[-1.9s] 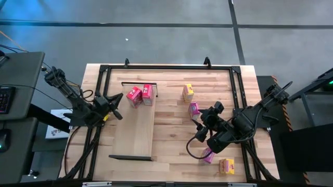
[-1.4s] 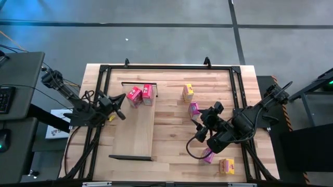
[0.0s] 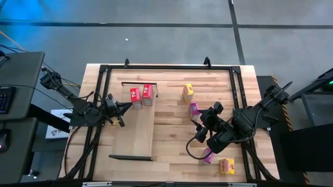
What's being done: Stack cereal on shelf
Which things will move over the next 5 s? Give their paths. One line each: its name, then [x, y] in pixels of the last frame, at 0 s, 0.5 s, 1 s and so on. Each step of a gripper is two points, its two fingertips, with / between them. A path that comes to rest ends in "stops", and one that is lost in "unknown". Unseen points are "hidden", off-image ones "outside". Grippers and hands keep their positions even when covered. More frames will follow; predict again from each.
robot's left gripper: [132, 103]/[132, 103] [131, 121]/[131, 121] [137, 113]/[137, 113] [138, 107]/[138, 107] [137, 104]/[137, 104] [133, 117]/[133, 117] stops
robot's right gripper: [191, 120]/[197, 111] [191, 120]/[197, 112] [191, 120]/[197, 111] [191, 120]/[197, 111] [192, 120]/[197, 111] [197, 115]/[203, 107] [202, 108]/[209, 103] [194, 104]/[200, 101] [189, 107]/[195, 103] stops

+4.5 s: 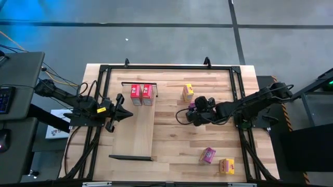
purple cereal box: [194, 111] [194, 111] [194, 111] [194, 111] [194, 111] [194, 111] [192, 111] [178, 118] [168, 124] [167, 126] [169, 128]
robot's left gripper: [133, 115]/[133, 115] [133, 115]/[133, 115] [133, 115]/[133, 115] [133, 115]/[133, 115] [133, 115]/[133, 115] [133, 115]/[133, 115] [134, 114]/[134, 114] [134, 114]/[134, 114] [143, 114]/[142, 120] [157, 115]/[156, 126] [163, 120]/[161, 130]
robot's right gripper: [189, 106]/[195, 102] [187, 106]/[194, 101] [188, 106]/[194, 101] [187, 106]/[197, 101] [188, 109]/[197, 104] [189, 109]/[196, 105] [191, 110]/[194, 107] [174, 119]/[176, 115] [166, 126]/[168, 121] stops

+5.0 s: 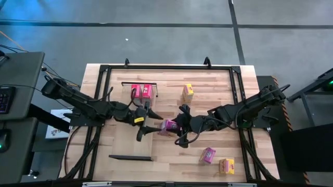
purple cereal box: [169, 128] [168, 126] [162, 123] [157, 121] [148, 118] [135, 115] [143, 117] stops
robot's left gripper: [163, 120]/[161, 130] [164, 121]/[162, 131] [166, 121]/[164, 130] [163, 120]/[162, 125] [145, 118]/[145, 123] [131, 116]/[133, 121] [140, 117]/[143, 121] [141, 117]/[144, 121] [140, 117]/[145, 124] [137, 119]/[140, 128] [128, 113]/[130, 119]
robot's right gripper: [167, 128]/[167, 123] [166, 127]/[166, 122] [166, 128]/[166, 122] [169, 129]/[170, 119] [182, 119]/[185, 110] [183, 117]/[187, 108] stops

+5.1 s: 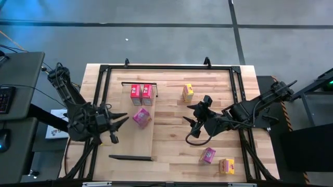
robot's left gripper: [127, 114]/[128, 117] [131, 117]/[131, 117] [137, 116]/[137, 116] [138, 122]/[138, 122] [143, 125]/[143, 125] [142, 119]/[142, 119] [144, 113]/[144, 113] [136, 111]/[136, 111] [135, 113]/[135, 113] [133, 113]/[133, 113] [134, 110]/[134, 110]
robot's right gripper: [183, 117]/[187, 108] [183, 117]/[187, 108] [182, 116]/[186, 107] [183, 116]/[187, 107] [183, 116]/[187, 107] [183, 116]/[187, 107] [183, 116]/[187, 107] [185, 118]/[188, 109] [189, 121]/[193, 112] [206, 136]/[211, 129] [213, 147]/[221, 144]

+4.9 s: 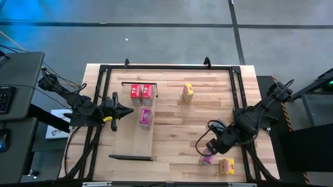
purple cereal box: [208, 155] [208, 155] [208, 155] [208, 155] [208, 155] [208, 155] [208, 155] [208, 155] [207, 155] [204, 151] [200, 140]
robot's left gripper: [134, 110]/[134, 110] [133, 114]/[133, 114] [130, 119]/[130, 119] [129, 119]/[129, 119] [129, 119]/[129, 119] [129, 119]/[129, 119] [129, 119]/[129, 119] [129, 119]/[129, 119] [129, 119]/[129, 119] [129, 119]/[129, 119] [130, 115]/[130, 115]
robot's right gripper: [213, 146]/[220, 142] [211, 151]/[220, 150] [207, 152]/[216, 152] [203, 154]/[212, 154] [206, 152]/[214, 152] [203, 153]/[212, 153] [203, 152]/[212, 152] [204, 150]/[212, 150] [202, 150]/[210, 149] [205, 150]/[209, 149] [203, 134]/[205, 132]

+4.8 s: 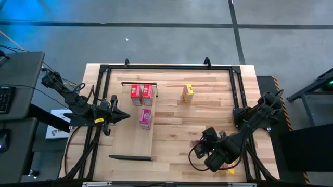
purple cereal box: [200, 145] [198, 133] [196, 121] [197, 121] [197, 122] [197, 122] [198, 126] [192, 137] [185, 147] [178, 151] [175, 148]
robot's left gripper: [130, 116]/[130, 116] [130, 113]/[130, 113] [130, 113]/[130, 113] [130, 114]/[130, 114] [130, 114]/[130, 114] [130, 114]/[130, 114] [130, 128]/[130, 128] [127, 143]/[127, 143] [149, 143]/[144, 152] [168, 139]/[165, 151] [172, 138]/[169, 149]
robot's right gripper: [201, 141]/[203, 140] [199, 125]/[202, 123] [198, 124]/[201, 121] [199, 124]/[201, 122] [199, 124]/[201, 122] [199, 124]/[201, 122] [199, 129]/[201, 126] [196, 136]/[198, 133] [188, 151]/[189, 147] [182, 151]/[183, 148] [176, 149]/[177, 145]

